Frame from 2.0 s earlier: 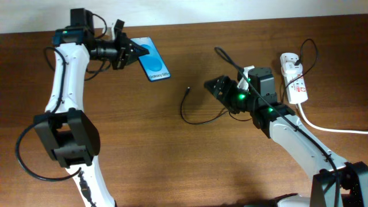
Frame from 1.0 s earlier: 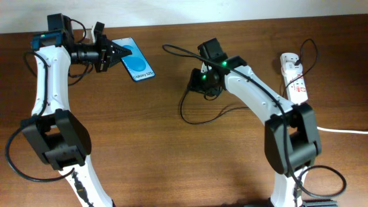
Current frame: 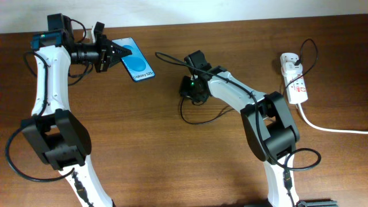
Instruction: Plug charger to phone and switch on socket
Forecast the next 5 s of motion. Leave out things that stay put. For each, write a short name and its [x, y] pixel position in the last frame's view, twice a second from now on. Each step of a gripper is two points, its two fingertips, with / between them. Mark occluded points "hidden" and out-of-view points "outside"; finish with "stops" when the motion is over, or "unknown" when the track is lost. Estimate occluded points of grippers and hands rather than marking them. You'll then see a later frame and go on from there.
blue-screen smartphone: [133, 59] [133, 59] [136, 60] [147, 62] [157, 61] [165, 59] [168, 58] [170, 58] [170, 59] stops
black charging cable: [252, 103] [252, 103] [256, 103] [260, 104] [260, 105] [254, 104] [246, 102] [242, 101] stops
robot's left gripper: [130, 54]/[131, 53] [130, 54]/[131, 53] [131, 54]/[131, 54] [145, 55]/[145, 54] [156, 54]/[156, 53] [163, 47]/[163, 47] [163, 47]/[163, 46] [169, 49]/[169, 49] [169, 50]/[169, 50] [170, 51]/[171, 51] [172, 52]/[172, 51]
robot's right gripper: [181, 93]/[187, 96] [183, 95]/[183, 95] [194, 83]/[194, 83] [203, 86]/[203, 86] [209, 110]/[210, 110] [188, 105]/[188, 105] [178, 101]/[178, 101] [178, 99]/[178, 99] [177, 99]/[178, 99] [178, 99]/[178, 99] [181, 97]/[181, 97]

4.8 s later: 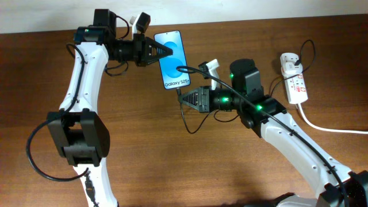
blue-screen smartphone: [172, 60] [172, 60] [173, 63] [171, 74] [167, 85] [166, 90] [168, 98] [171, 104] [169, 105] stops
black charging cable: [243, 101] [243, 101] [243, 102] [242, 104] [241, 107] [242, 108] [244, 110] stops
robot's left gripper: [172, 52]/[172, 51] [172, 52]/[172, 52] [173, 55]/[173, 55] [168, 65]/[168, 65] [167, 78]/[167, 78] [167, 86]/[167, 85] [167, 90]/[168, 90] [171, 99]/[172, 98] [164, 102]/[171, 98] [148, 102]/[158, 99] [127, 69]/[146, 65]
robot's right gripper: [181, 98]/[181, 98] [180, 97]/[180, 97] [183, 96]/[186, 96] [184, 100]/[191, 100] [188, 104]/[197, 105] [190, 106]/[199, 107] [191, 107]/[200, 108] [191, 107]/[200, 108] [191, 108]/[200, 109] [192, 110]/[204, 111] [233, 99]/[234, 99]

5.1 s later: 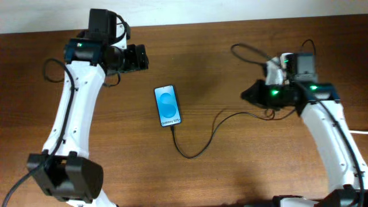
robot's right gripper: [243, 95]/[243, 95] [294, 86]/[294, 86] [322, 81]/[322, 81] [310, 78]/[310, 78] [303, 77]/[303, 77] [300, 75]/[300, 75] [299, 75]/[299, 75] [297, 76]/[297, 76] [293, 84]/[293, 84] [304, 74]/[325, 85] [291, 102]/[323, 103]

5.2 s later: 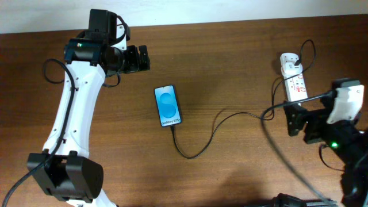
robot's left gripper: [120, 68]/[148, 62] [120, 68]/[148, 62] [120, 68]/[148, 62] [120, 68]/[148, 62] [120, 68]/[148, 62] [120, 66]/[149, 61] [98, 85]/[130, 81] [93, 111]/[127, 113] [97, 132]/[128, 133] stops
robot's right gripper: [285, 102]/[320, 96] [261, 113]/[295, 104] [252, 127]/[282, 118] stops

